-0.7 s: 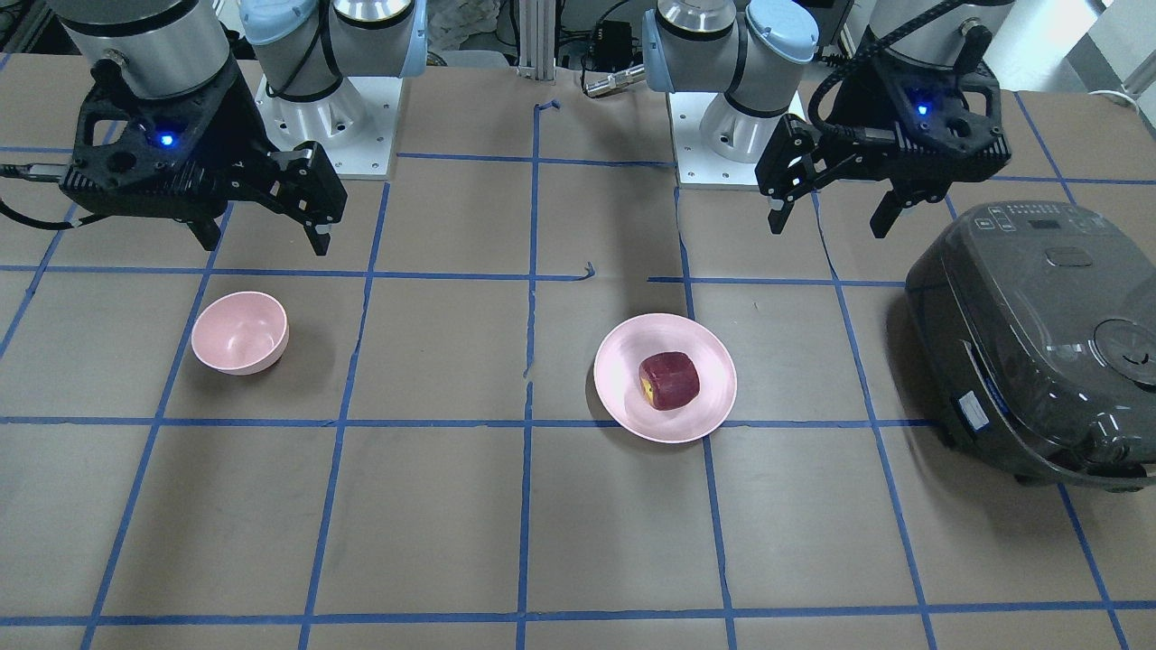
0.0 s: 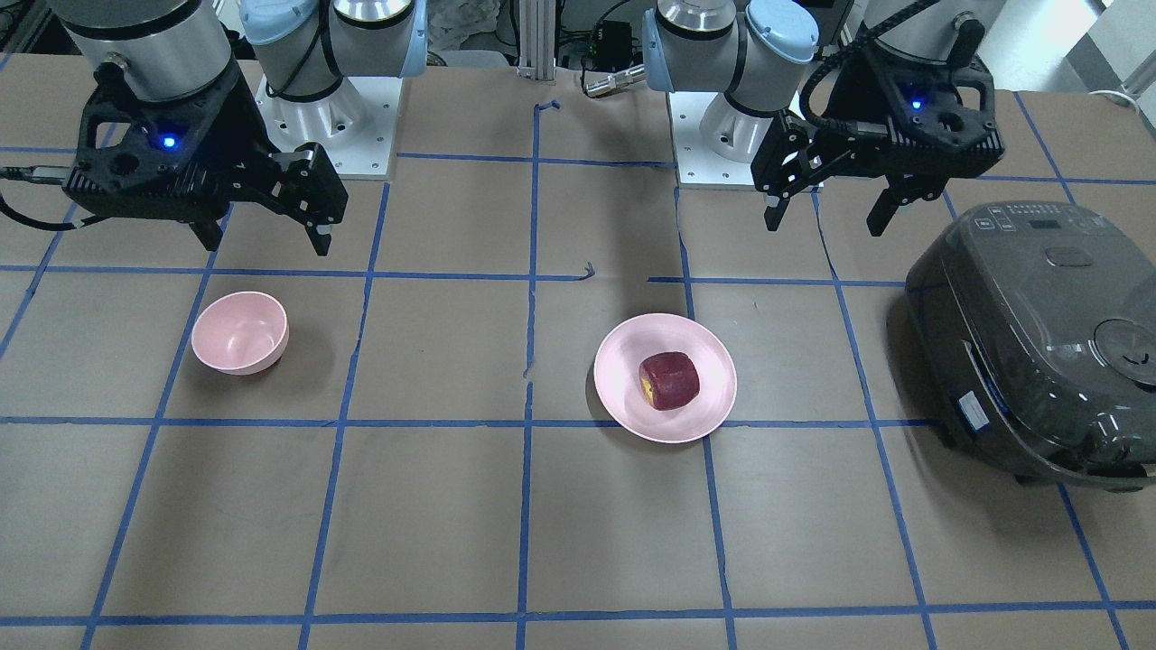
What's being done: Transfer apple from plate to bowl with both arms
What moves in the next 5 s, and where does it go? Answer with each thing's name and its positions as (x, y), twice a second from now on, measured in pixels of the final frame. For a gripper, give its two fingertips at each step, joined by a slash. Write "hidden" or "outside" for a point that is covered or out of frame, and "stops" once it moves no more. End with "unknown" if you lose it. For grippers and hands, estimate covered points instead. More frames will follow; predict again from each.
small pink bowl: (240, 332) (240, 332) (240, 332) (240, 332) (240, 332) (240, 332) (240, 332) (240, 332) (240, 332) (249, 334) (308, 345)
robot's left gripper: (867, 231)/(774, 227) (864, 232)/(771, 228) (865, 241)/(771, 237) (856, 247)/(764, 245) (843, 254)/(753, 253) (813, 292)/(732, 296) (751, 329)/(684, 345) (701, 355)/(640, 378) (693, 357)/(636, 381) (689, 367)/(633, 389) (687, 375)/(640, 387)
robot's right gripper: (321, 246)/(222, 242) (322, 246)/(223, 243) (322, 247)/(223, 243) (322, 247)/(223, 243) (323, 247)/(224, 244) (309, 251)/(211, 246) (232, 264)/(136, 262) (198, 296)/(118, 298) (227, 327)/(164, 329) (217, 334)/(198, 335) (233, 347)/(230, 347)

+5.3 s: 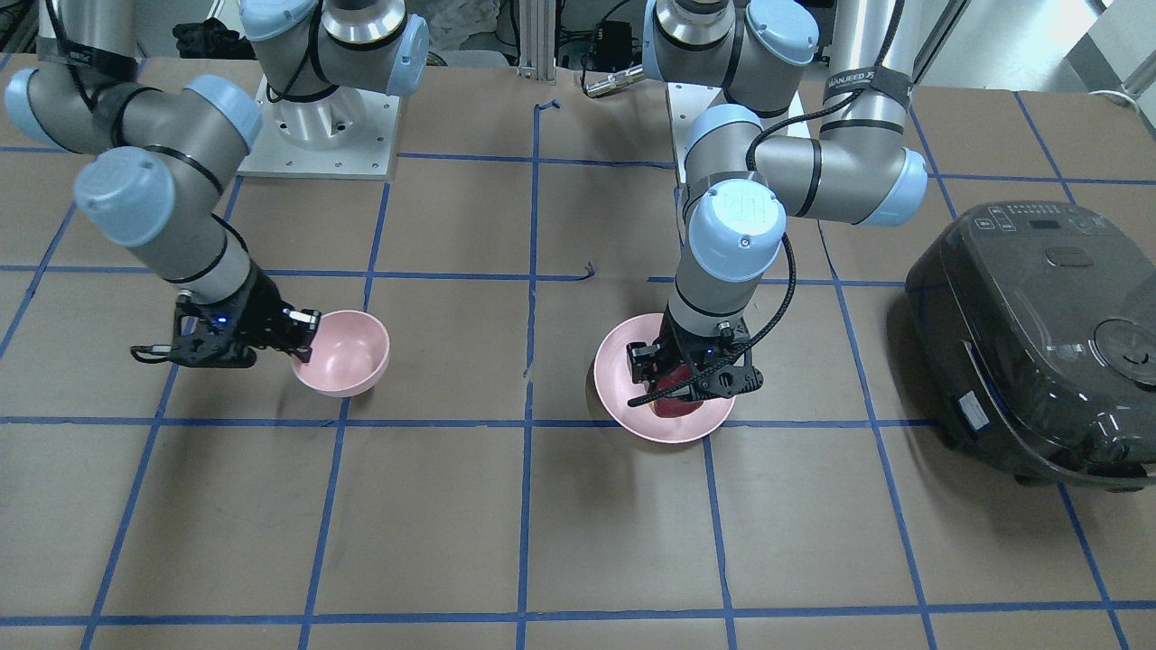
dark red apple: (676, 388) (634, 370) (593, 352) (546, 335) (459, 327) (424, 338) (416, 348) (418, 351) stops
small pink bowl: (341, 352) (370, 351) (398, 351) (423, 350) stops
robot's left gripper: (695, 378)/(650, 387) (698, 362)/(650, 363) (654, 350)/(603, 345) (571, 326)/(519, 319) (486, 322)/(436, 315) (446, 335)/(398, 326) (439, 338)/(391, 328) (461, 341)/(393, 323) (539, 356)/(468, 338) (718, 326)/(638, 315) (821, 264)/(732, 254)
robot's right gripper: (305, 355)/(302, 355) (389, 349)/(385, 349) (391, 359)/(346, 354) (352, 310)/(267, 300) (336, 218)/(241, 210) (332, 202)/(237, 194) stops

